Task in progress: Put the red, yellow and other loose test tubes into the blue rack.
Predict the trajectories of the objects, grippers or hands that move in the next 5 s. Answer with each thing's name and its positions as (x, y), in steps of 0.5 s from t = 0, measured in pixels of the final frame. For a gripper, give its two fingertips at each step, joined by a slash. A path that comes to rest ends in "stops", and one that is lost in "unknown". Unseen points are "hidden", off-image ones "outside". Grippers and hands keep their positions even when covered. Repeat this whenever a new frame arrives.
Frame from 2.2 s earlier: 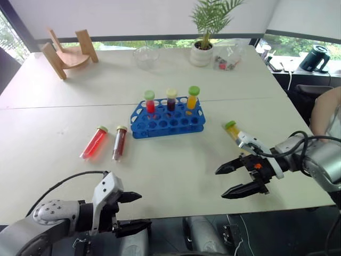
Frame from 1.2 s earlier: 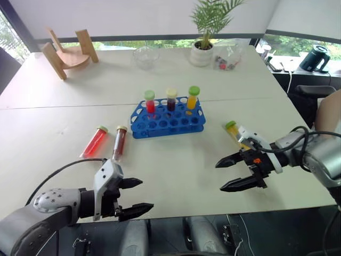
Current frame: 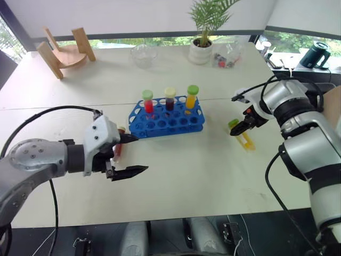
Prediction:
yellow test tube with green cap: (242, 135) (229, 121) (216, 111) (204, 106) (192, 101) (190, 105) (191, 112) (195, 114) stops
dark brown test tube with cream cap: (118, 145) (113, 147) (111, 147) (113, 147) (114, 146) (115, 146) (115, 146) (117, 145) (118, 144) (117, 144) (113, 126)
left gripper: (139, 139)/(149, 167) (132, 144)/(142, 170) (128, 148)/(138, 173) (127, 150)/(136, 175) (125, 152)/(135, 177) (123, 152)/(133, 176) (119, 151)/(129, 174) (105, 127)/(111, 137) (106, 118)/(108, 121) (119, 129)/(123, 134) (120, 115)/(120, 120)
right gripper: (234, 127)/(230, 134) (223, 113)/(219, 118) (213, 102)/(207, 106) (205, 96)/(196, 99) (198, 90)/(185, 92) (197, 94)/(184, 96) (196, 96)/(178, 103) (186, 86)/(174, 107) (182, 98)/(180, 126) (187, 128)/(190, 157) (190, 130)/(192, 157)

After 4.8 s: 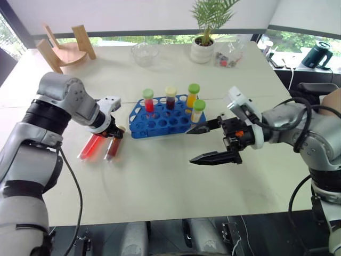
yellow test tube with green cap: (197, 114) (197, 114) (203, 115) stops
dark brown test tube with cream cap: (115, 143) (111, 99) (166, 97) (178, 105) (181, 107) (182, 108) (180, 112) (181, 114) (182, 116) (179, 115) (179, 115)
red test tube with green cap: (91, 143) (91, 143) hidden (99, 140) (99, 140) (99, 140) (99, 140) (99, 140) (101, 140) (97, 140) (91, 138)
left gripper: (124, 132)/(122, 138) (114, 90)/(116, 93) (160, 87)/(170, 93) (174, 96)/(183, 103) (178, 99)/(188, 105) (178, 99)/(188, 106) (177, 104)/(186, 111) (143, 106)/(154, 115) (86, 106)/(101, 121) (99, 132)/(105, 141) (98, 130)/(101, 137)
right gripper: (186, 133)/(189, 161) (197, 126)/(196, 151) (208, 121)/(202, 139) (213, 121)/(206, 139) (213, 120)/(205, 138) (211, 120)/(203, 137) (209, 120)/(200, 137) (201, 128)/(196, 149) (190, 143)/(192, 170) (188, 147)/(190, 174) (189, 151)/(188, 177)

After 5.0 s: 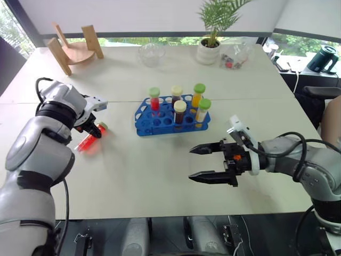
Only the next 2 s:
red test tube with green cap: (91, 138) (125, 79) (139, 93) (153, 107) (157, 115)
left gripper: (98, 130)/(101, 137) (120, 71)/(133, 75) (134, 86)/(147, 91) (148, 101)/(160, 106) (151, 100)/(165, 116)
right gripper: (189, 151)/(188, 177) (206, 138)/(201, 158) (209, 134)/(203, 153) (211, 130)/(205, 148) (210, 129)/(204, 146)

